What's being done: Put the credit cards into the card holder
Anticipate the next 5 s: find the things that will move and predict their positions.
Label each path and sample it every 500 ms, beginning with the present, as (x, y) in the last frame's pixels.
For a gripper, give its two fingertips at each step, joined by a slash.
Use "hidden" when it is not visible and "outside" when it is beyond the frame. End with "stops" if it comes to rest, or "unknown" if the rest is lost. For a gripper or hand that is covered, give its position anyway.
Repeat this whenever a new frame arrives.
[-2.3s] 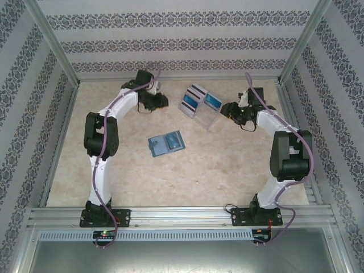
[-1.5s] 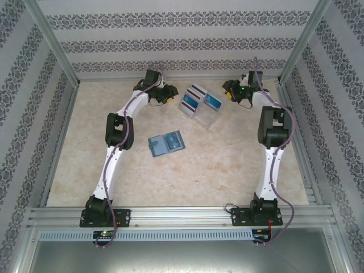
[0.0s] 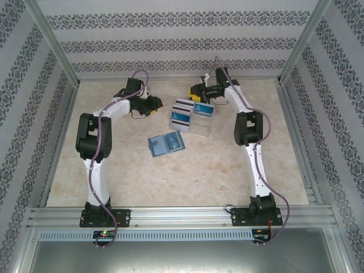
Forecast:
robot's left gripper: (157, 110)/(162, 107) (160, 119)/(165, 117) (160, 123)/(164, 120) (158, 121)/(163, 119) (166, 116)/(171, 114) (166, 118)/(171, 116) stops
robot's right gripper: (188, 95)/(191, 99) (191, 88)/(201, 87) (182, 120)/(191, 115) (196, 111)/(206, 106) (204, 110)/(215, 105) (203, 111)/(213, 105) (205, 110)/(215, 104) (205, 108)/(215, 103) (204, 107)/(214, 101) (202, 112)/(211, 106) (204, 105)/(213, 99)

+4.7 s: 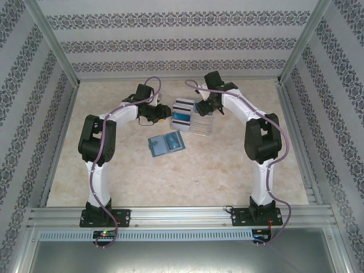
clear card rack: (192, 117) (193, 115) (193, 115) (192, 115) (192, 114) (192, 113) (192, 108) (192, 104) stops
blue credit card: (204, 107) (204, 106) (204, 106) (204, 105) (204, 104) (204, 102) (203, 100) (203, 99) (203, 99) (203, 99) (204, 96)
robot's right gripper: (202, 111)/(212, 105) (204, 104)/(213, 99) (202, 107)/(211, 101) (202, 108)/(210, 103) (203, 107)/(210, 103) (205, 103)/(212, 99) (206, 101)/(210, 99) (208, 96)/(211, 95) (203, 101)/(212, 97) (207, 98)/(210, 96) (208, 97)/(208, 97)

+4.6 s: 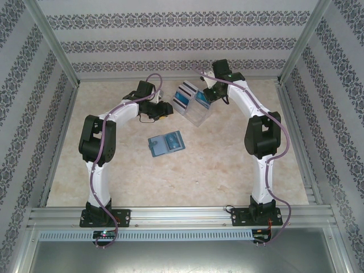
blue credit card: (203, 98) (204, 95) (206, 92) (205, 89) (185, 96) (178, 100) (179, 100) (178, 116) (174, 130) (171, 139) (170, 140)
robot's left gripper: (167, 116)/(173, 113) (167, 116)/(173, 113) (167, 116)/(173, 113) (169, 117)/(174, 114) (172, 101)/(174, 97) (174, 96)/(174, 96) (177, 94)/(177, 94) (168, 106)/(171, 102) (145, 143)/(150, 141) (145, 148)/(149, 146) (145, 148)/(149, 146)
robot's right gripper: (208, 97)/(209, 97) (208, 97)/(208, 97) (210, 93)/(210, 93) (210, 90)/(210, 90) (185, 103)/(185, 104) (182, 100)/(183, 102) (180, 95)/(181, 97) (181, 106)/(182, 106) (170, 135)/(170, 135) (171, 138)/(171, 138) (170, 138)/(171, 138)

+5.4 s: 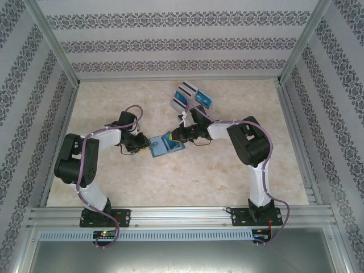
blue credit card: (169, 140) (167, 142) (165, 143) (164, 145) (163, 147) (161, 148) (160, 149) (160, 149) (160, 149) hidden hidden
robot's right gripper: (170, 139)/(170, 139) (168, 140)/(168, 140) (165, 141)/(166, 141) (166, 143)/(169, 143) (162, 147)/(169, 146) (158, 150)/(168, 147) (157, 152)/(168, 147) (159, 149)/(170, 145) (158, 150)/(169, 146) (160, 151)/(171, 147) (155, 153)/(166, 148)

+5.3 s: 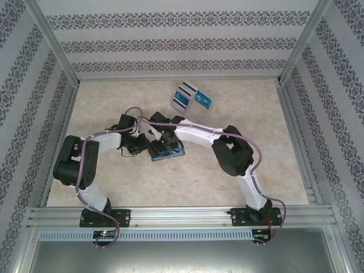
robot's right gripper: (155, 155)/(166, 150) (159, 151)/(170, 146) (158, 154)/(169, 149) (153, 157)/(164, 152) (160, 149)/(172, 146) (168, 147)/(178, 148) (169, 149)/(180, 150) (166, 149)/(177, 149) (159, 147)/(170, 148) (154, 145)/(165, 145) (153, 144)/(164, 144)

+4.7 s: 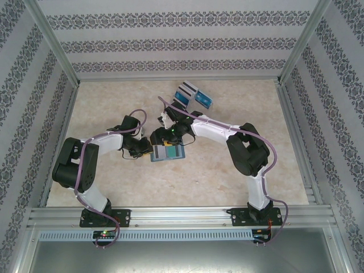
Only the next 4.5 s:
robot's right gripper: (152, 144)/(163, 145) (163, 139)/(174, 140) (174, 136)/(184, 137) (170, 145)/(181, 146) (171, 146)/(182, 148) (170, 147)/(181, 148) (171, 145)/(182, 146) (169, 148)/(180, 149) (167, 148)/(178, 148) (159, 145)/(170, 146)

